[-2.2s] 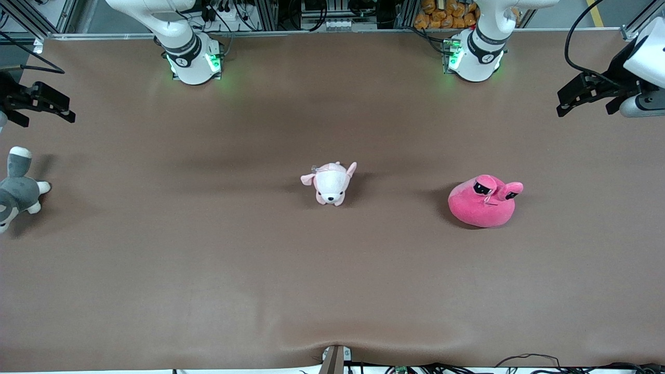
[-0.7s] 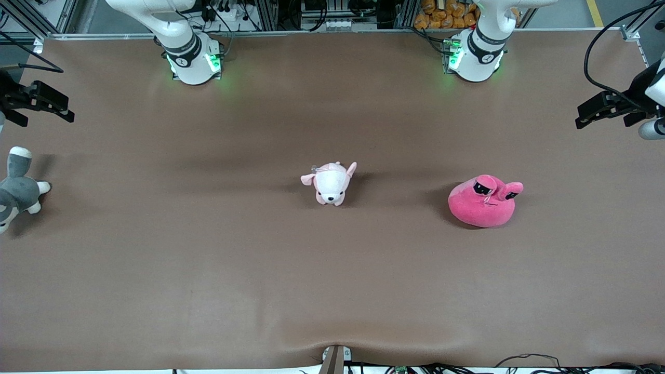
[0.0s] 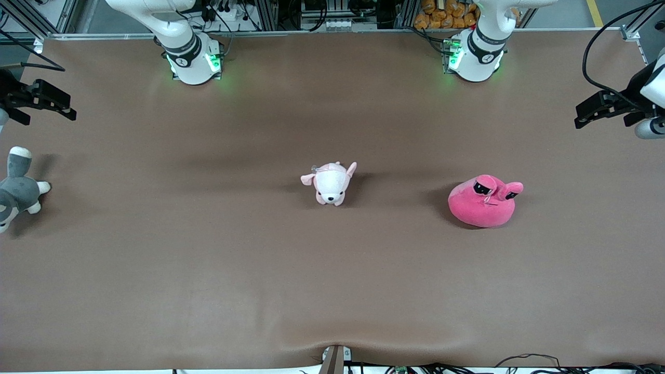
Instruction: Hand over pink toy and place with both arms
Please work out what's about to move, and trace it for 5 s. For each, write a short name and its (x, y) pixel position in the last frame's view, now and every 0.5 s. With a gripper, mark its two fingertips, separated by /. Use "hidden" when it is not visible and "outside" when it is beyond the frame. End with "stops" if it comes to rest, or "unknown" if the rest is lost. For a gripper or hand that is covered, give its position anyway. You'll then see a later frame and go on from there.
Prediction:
robot's left gripper: (580, 127)/(626, 123) (574, 126)/(620, 124) (570, 126)/(616, 124) (567, 124)/(614, 122) (567, 123)/(613, 121) (569, 123)/(615, 121) (573, 123)/(620, 120) (578, 123)/(624, 120) (579, 128)/(619, 114) (571, 162)/(592, 136) (547, 180)/(556, 148)
robot's right gripper: (30, 121)/(73, 117) (34, 121)/(77, 116) (33, 120)/(75, 115) (33, 120)/(76, 115) (39, 117)/(80, 112) (44, 111)/(84, 106) (40, 110)/(81, 104) stops

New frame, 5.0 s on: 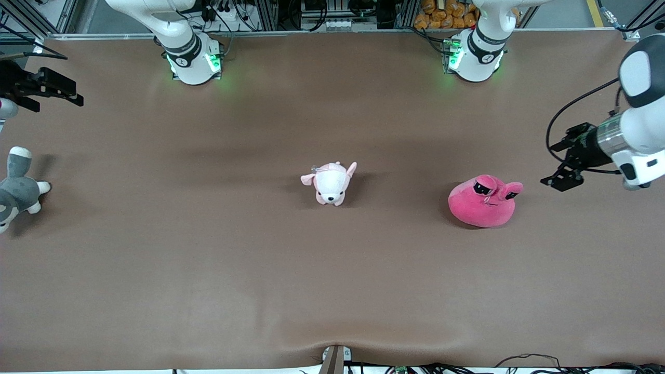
bright pink plush toy: (483, 202) (483, 202) (483, 202) (483, 200) (481, 198) (472, 194) (423, 173) (372, 153) (321, 136) (298, 141) (285, 145)
robot's left gripper: (547, 180)/(555, 149) (528, 187)/(533, 157) (517, 191)/(516, 162) (510, 192)/(508, 168) (506, 188)/(506, 183) (490, 183)/(490, 179) (453, 163)/(452, 159) (379, 123)/(379, 117) (327, 113)/(326, 108) (304, 121)/(302, 115) (287, 124)/(285, 119)
robot's right gripper: (40, 107)/(81, 102) (39, 107)/(80, 102) (39, 108)/(80, 102) (36, 108)/(77, 103) (35, 113)/(76, 108) (21, 120)/(63, 117) (27, 145)/(66, 144) (38, 158)/(68, 164) (110, 135)/(125, 163) (173, 102)/(185, 139) (228, 103)/(226, 144)

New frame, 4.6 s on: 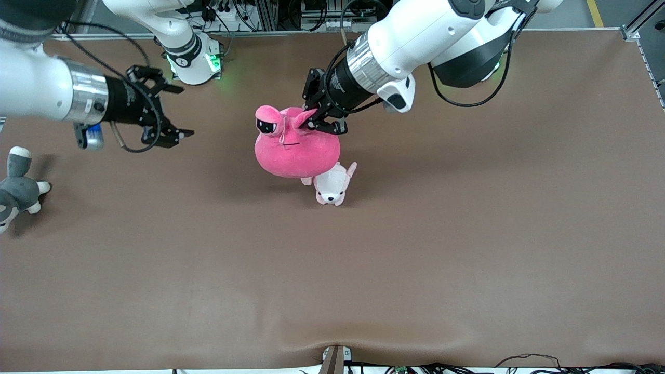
bright pink plush toy: (296, 144) (280, 145) (279, 144) (226, 161) (158, 179) (134, 190) (129, 193) stops
robot's left gripper: (302, 123)/(300, 118) (284, 124)/(282, 119) (281, 122)/(279, 117) (283, 131)/(275, 113) (305, 150)/(288, 111) (372, 177)/(364, 139) (442, 177)/(454, 143) (504, 163)/(534, 138) (551, 145)/(589, 126) (552, 140)/(592, 122) (562, 121)/(606, 108)
robot's right gripper: (184, 92)/(193, 132) (241, 108)/(239, 149) (258, 121)/(257, 140) (218, 143)/(217, 150) (129, 161)/(129, 168) (110, 186)/(110, 191) (98, 180)/(103, 201) (70, 164)/(86, 195) (35, 122)/(65, 143) (17, 84)/(61, 95) (0, 76)/(46, 83)

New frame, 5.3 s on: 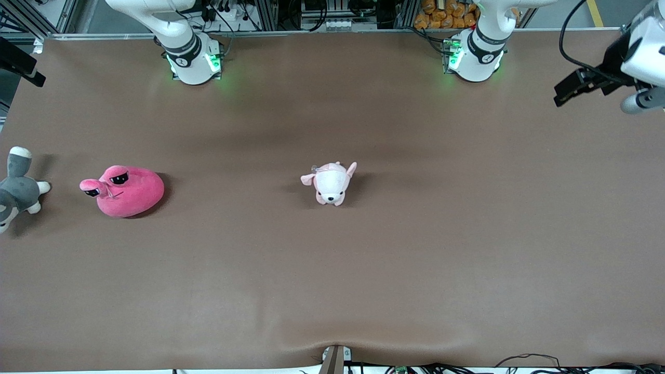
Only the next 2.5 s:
robot's left gripper: (560, 104)/(603, 92) (552, 91)/(598, 83) (556, 91)/(603, 85) stops

